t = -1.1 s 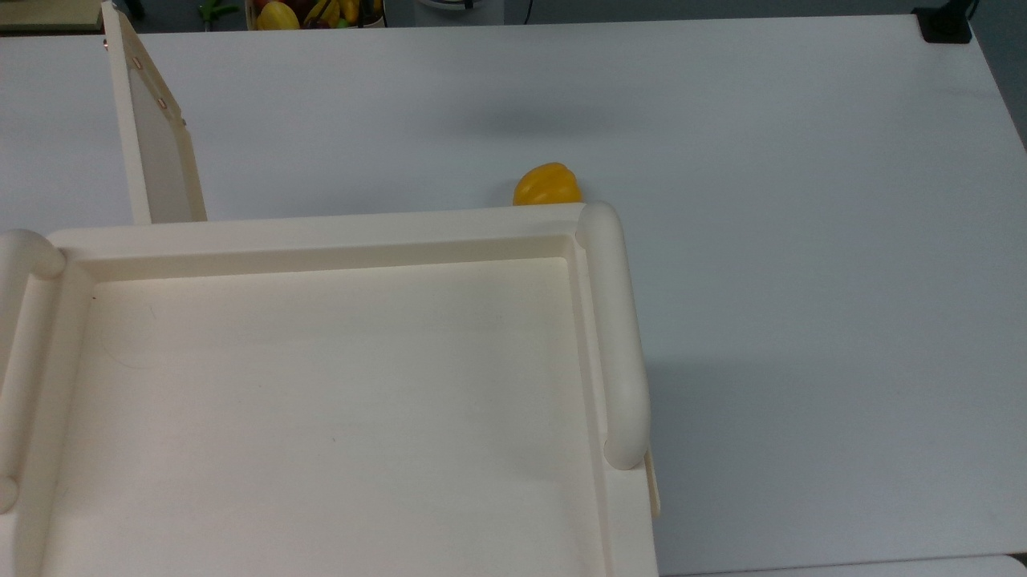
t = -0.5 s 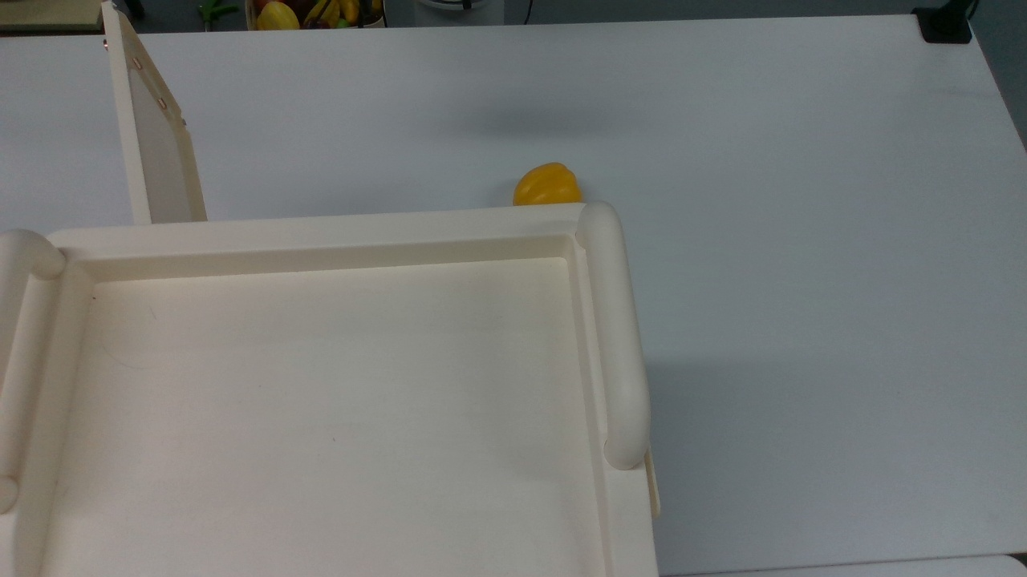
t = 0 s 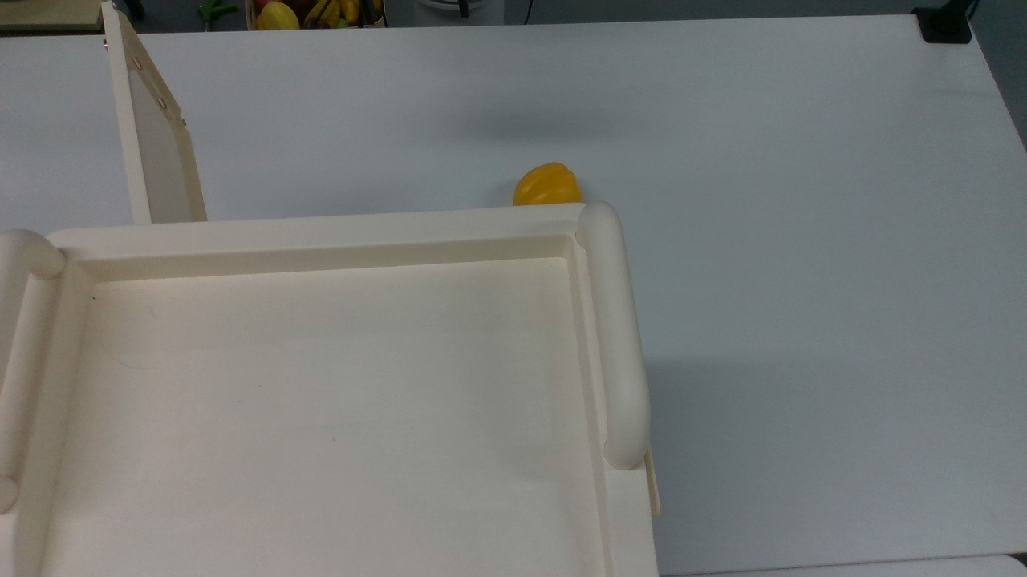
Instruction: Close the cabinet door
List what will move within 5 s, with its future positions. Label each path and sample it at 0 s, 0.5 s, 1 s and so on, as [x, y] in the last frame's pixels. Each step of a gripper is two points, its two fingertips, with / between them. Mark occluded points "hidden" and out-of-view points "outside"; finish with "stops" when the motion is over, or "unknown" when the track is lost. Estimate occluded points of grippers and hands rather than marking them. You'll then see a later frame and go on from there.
cream cabinet door: [162, 151] [162, 151] [162, 151] [162, 151] [162, 151] [187, 151] [232, 156] [284, 169] [359, 216] hidden hidden
gripper: [377, 18]/[463, 10] [415, 25]/[426, 24] [385, 16]/[386, 15] outside [75, 47]/[76, 48] [78, 90]/[78, 90] [149, 119]/[149, 119] [274, 172]/[275, 172] [350, 244]/[351, 244] [373, 294]/[373, 294] [365, 307]/[366, 307]

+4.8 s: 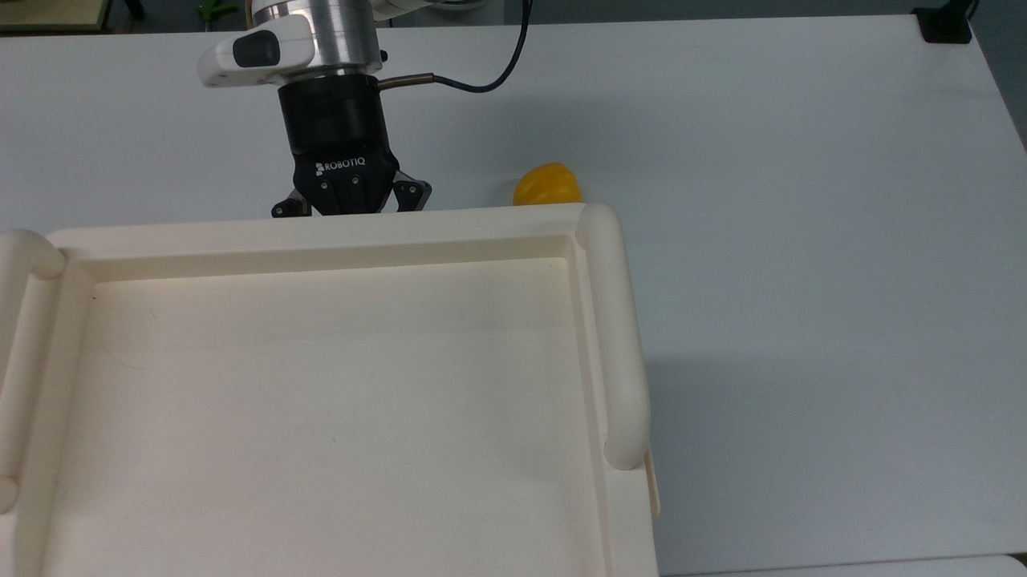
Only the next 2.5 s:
gripper: [373, 307]/[374, 307] [367, 312]/[368, 312] [383, 268]/[385, 268] [362, 131]/[399, 123] outside outside

